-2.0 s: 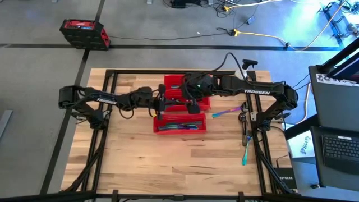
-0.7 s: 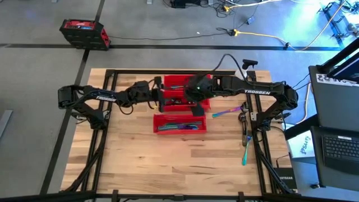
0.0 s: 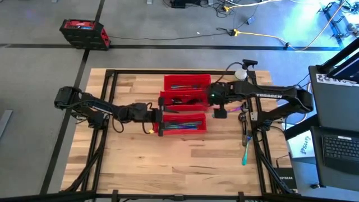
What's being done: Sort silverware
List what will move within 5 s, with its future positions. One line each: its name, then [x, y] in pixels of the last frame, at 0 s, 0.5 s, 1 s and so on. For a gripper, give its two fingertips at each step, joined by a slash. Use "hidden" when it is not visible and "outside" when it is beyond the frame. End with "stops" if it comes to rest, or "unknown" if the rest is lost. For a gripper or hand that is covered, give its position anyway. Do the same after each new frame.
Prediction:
iridescent table knife: [227, 112] [227, 112] [227, 112] [227, 112] [227, 112] [227, 112] [227, 112] [226, 112] [224, 112] [221, 111] [219, 111]
robot's right gripper: [213, 108]/[213, 96] [222, 115]/[222, 106] [225, 115]/[224, 109] [227, 116]/[226, 113] [226, 115]/[226, 114] [226, 115]/[225, 114] [225, 116]/[224, 115] [224, 116]/[224, 115] [222, 114]/[222, 114] [221, 112]/[221, 112] [219, 109]/[219, 109]

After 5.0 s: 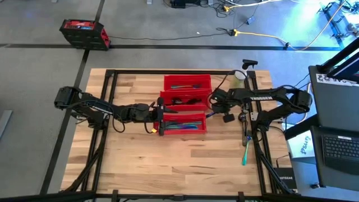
iridescent table knife: [219, 111] [220, 113] [226, 141] [226, 142] [225, 144] [225, 144] [225, 144] [223, 146] [221, 148] [221, 147] [217, 151]
robot's left gripper: [178, 113]/[178, 120] [178, 113]/[178, 120] [178, 113]/[178, 120] [179, 113]/[179, 121] [174, 138]/[172, 146] [170, 161]/[167, 168] [172, 161]/[170, 168] [173, 157]/[172, 165] [178, 157]/[176, 164] [189, 157]/[188, 164] [189, 157]/[188, 164]
robot's right gripper: [219, 109]/[219, 109] [221, 113]/[221, 113] [223, 133]/[223, 133] [211, 128]/[211, 128] [214, 142]/[214, 142] [228, 154]/[228, 154] [229, 153]/[229, 153] [211, 173]/[211, 173] [222, 149]/[222, 149] [226, 146]/[226, 146] [228, 143]/[228, 143]

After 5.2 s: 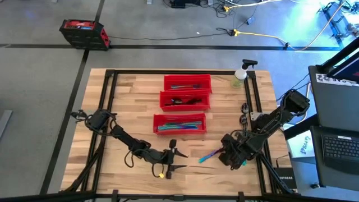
iridescent table knife: [215, 153] [210, 157] [210, 157] [210, 157] [210, 156] [210, 155] [209, 155] [208, 154] [212, 159] stops
robot's left gripper: [188, 159]/[187, 166] [180, 161]/[180, 168] [181, 166]/[181, 173] [179, 167]/[178, 174] [180, 164]/[180, 171] [179, 163]/[179, 170] [178, 163]/[178, 169] [181, 159]/[181, 166] [193, 150]/[193, 162] [200, 156]/[199, 168] [202, 155]/[202, 167]
robot's right gripper: [224, 149]/[224, 149] [213, 152]/[213, 152] [218, 151]/[218, 151] [219, 154]/[219, 154] [215, 167]/[215, 167] [205, 173]/[205, 173] [195, 168]/[195, 168] [195, 175]/[195, 175] [208, 164]/[208, 164] [219, 158]/[219, 158] [223, 160]/[223, 160]

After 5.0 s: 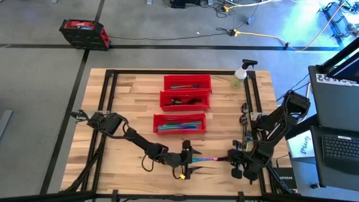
robot's left gripper: [202, 155]/[202, 167] [199, 153]/[200, 164] [197, 153]/[198, 164] [198, 154]/[199, 166] [199, 154]/[200, 165] [198, 154]/[199, 163] stops

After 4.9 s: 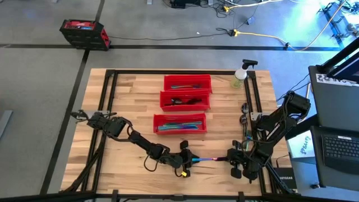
iridescent table knife: [213, 159] [213, 159] [213, 159] [213, 159] [213, 159] [213, 159] [213, 159] [213, 159] [213, 159] [213, 159] [208, 146]

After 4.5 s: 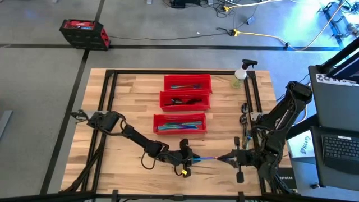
iridescent table knife: [213, 159] [208, 146] [202, 133] [190, 125] [185, 121] [180, 122] [179, 123] [179, 125] stops
robot's left gripper: [200, 157]/[200, 160] [197, 152]/[198, 154] [189, 135]/[189, 137] [175, 125]/[176, 127] [171, 121]/[172, 123] [166, 122]/[166, 124] [164, 121]/[165, 125] [176, 125]/[176, 132] [173, 142]/[170, 150] stops
robot's right gripper: [218, 159]/[218, 159] [220, 154]/[220, 154] [219, 152]/[219, 152] [220, 151]/[220, 151] [220, 152]/[220, 152] [220, 151]/[220, 151] [220, 149]/[220, 149] [226, 119]/[226, 119] [208, 116]/[208, 114] [221, 133]/[221, 131] [232, 133]/[236, 129]

